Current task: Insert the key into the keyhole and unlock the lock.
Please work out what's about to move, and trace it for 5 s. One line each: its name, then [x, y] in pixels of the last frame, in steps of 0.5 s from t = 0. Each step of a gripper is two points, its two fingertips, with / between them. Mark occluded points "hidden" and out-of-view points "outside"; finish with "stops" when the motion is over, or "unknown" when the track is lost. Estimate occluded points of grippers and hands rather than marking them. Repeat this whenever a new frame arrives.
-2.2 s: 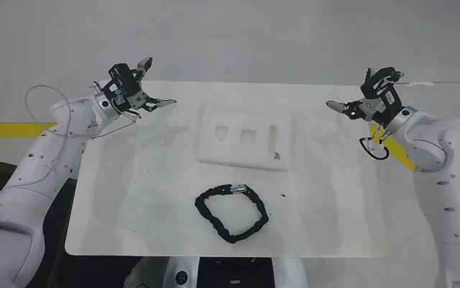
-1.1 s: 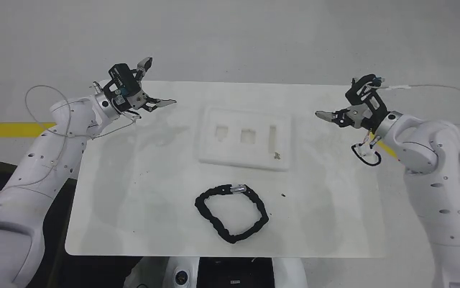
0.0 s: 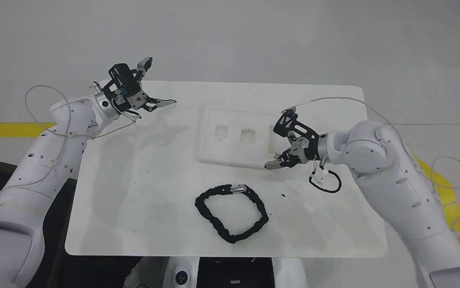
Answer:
small metal key: [277, 156] [277, 156] [277, 156] [276, 156] [278, 155] [285, 146] [287, 139] [286, 135] [303, 128] stops
robot's left gripper: [150, 57]/[175, 103] [150, 57]/[175, 103] [150, 57]/[175, 103] [150, 57]/[175, 103] [150, 57]/[175, 103] [150, 57]/[175, 103] [150, 57]/[175, 103] [150, 57]/[175, 103] [150, 57]/[175, 103] [192, 90]/[200, 141] [216, 138]/[205, 188]
robot's right gripper: [265, 169]/[283, 138] [262, 177]/[278, 149] [268, 165]/[277, 151] [272, 161]/[279, 151] [275, 154]/[275, 154] [285, 143]/[285, 142] [285, 135]/[286, 134] [285, 134]/[286, 133] [309, 123]/[309, 123] stops

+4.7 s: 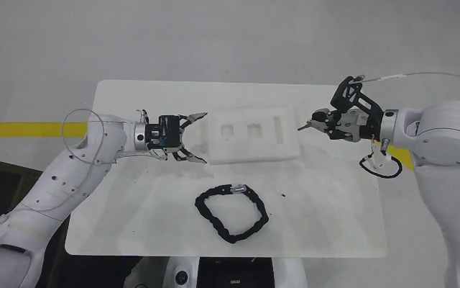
small metal key: [305, 127] [305, 127] [305, 127] [305, 127] [305, 127] [305, 127] [305, 127] [305, 127] [302, 129] [283, 142] [264, 154]
black chain lock: [232, 212] [232, 212] [232, 212] [232, 212] [232, 212] [232, 212] [232, 212] [232, 212] [232, 210] [229, 203] [227, 196]
robot's left gripper: [205, 111]/[205, 163] [222, 153]/[206, 200] [223, 156]/[206, 203] [224, 161]/[212, 209] [236, 173]/[226, 222] [233, 172]/[225, 217] [237, 172]/[231, 208] [239, 178]/[236, 197] [239, 183]/[239, 184] [233, 174]/[233, 175] [223, 169]/[224, 170]
robot's right gripper: [309, 123]/[309, 123] [309, 123]/[309, 123] [309, 123]/[309, 123] [309, 123]/[309, 123] [309, 123]/[309, 123] [309, 123]/[309, 123] [309, 123]/[309, 123] [309, 123]/[309, 123] [309, 123]/[309, 123] [294, 135]/[295, 135] [268, 154]/[268, 153]

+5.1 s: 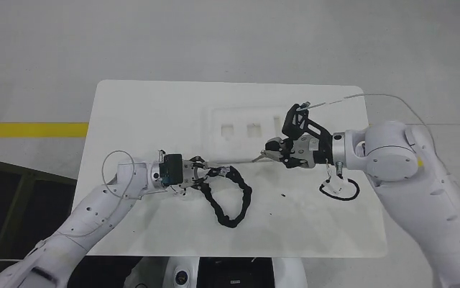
small metal key: [260, 157] [243, 163] [239, 158] stops
robot's left gripper: [224, 169]/[224, 171] [228, 164]/[228, 165] stops
robot's right gripper: [263, 154]/[264, 153] [247, 160]/[247, 160] [242, 155]/[242, 154] stops

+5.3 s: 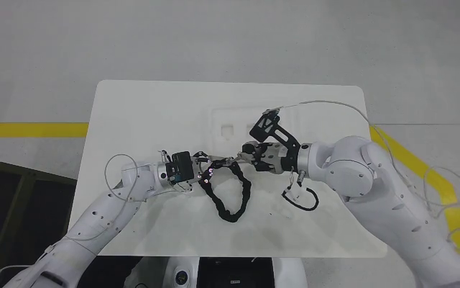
robot's left gripper: [227, 160]/[227, 162] [225, 158]/[226, 160] [226, 158]/[226, 159] [225, 157]/[226, 158] stops
robot's right gripper: [240, 155]/[240, 155] [234, 158]/[234, 158] [232, 158]/[232, 157] [230, 157]/[230, 156] [230, 155]/[231, 154] [228, 157]/[229, 156] [220, 164]/[235, 146] [235, 160]/[247, 142] [239, 152]/[243, 147] [237, 153]/[239, 150] [234, 153]/[234, 153]

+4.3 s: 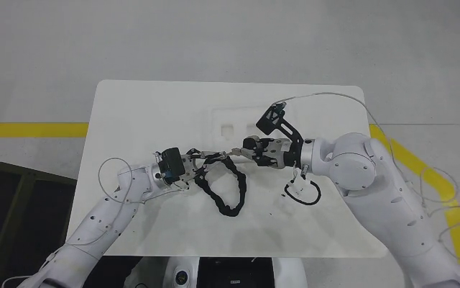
small metal key: [234, 153] [233, 153] [233, 152] [232, 151] [236, 151] [245, 151] [246, 153] [245, 156] stops
black chain lock: [221, 184] [221, 184] [221, 184] [222, 183] [224, 184] [227, 185] [227, 186] stops
robot's left gripper: [220, 155]/[221, 156] [221, 155]/[222, 156] [222, 155]/[223, 156] [220, 154]/[221, 156] [224, 155]/[224, 157] [232, 153]/[232, 154] [233, 161]/[233, 162] [233, 163]/[233, 164] stops
robot's right gripper: [238, 153]/[241, 148] [235, 153]/[235, 153] [233, 155]/[233, 154] [227, 166]/[241, 140] [243, 186]/[249, 135] [250, 188]/[250, 134] [248, 176]/[250, 131] [245, 161]/[246, 146] [244, 159]/[244, 152] [241, 165]/[241, 158] [239, 164]/[240, 157]

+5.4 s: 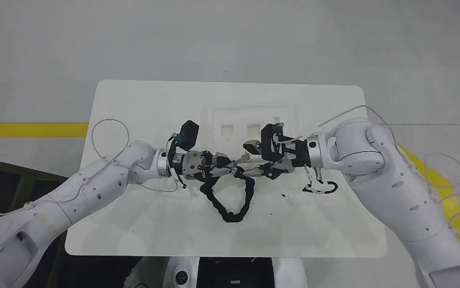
small metal key: [243, 158] [243, 159] [243, 160] [241, 161] [235, 164] [216, 142] [214, 140] [210, 138] stops
black chain lock: [227, 190] [227, 190] [227, 190] [226, 190] [224, 192] [213, 183] [210, 181] stops
robot's left gripper: [231, 165]/[231, 167] [232, 166]/[231, 168] [232, 166]/[231, 168] [231, 166]/[231, 168] [229, 166]/[229, 167] [203, 147]/[203, 148] [202, 146]/[202, 147] [193, 115]/[203, 148] [155, 67]/[174, 107] [132, 51]/[155, 92] [132, 52]/[155, 93]
robot's right gripper: [243, 177]/[244, 150] [248, 186]/[248, 134] [240, 161]/[240, 159] [236, 163]/[236, 162] [231, 167]/[232, 163] [246, 173]/[255, 131] [254, 168]/[266, 128] [267, 154]/[282, 115] [289, 120]/[318, 83] [311, 96]/[350, 63] [311, 95]/[350, 63]

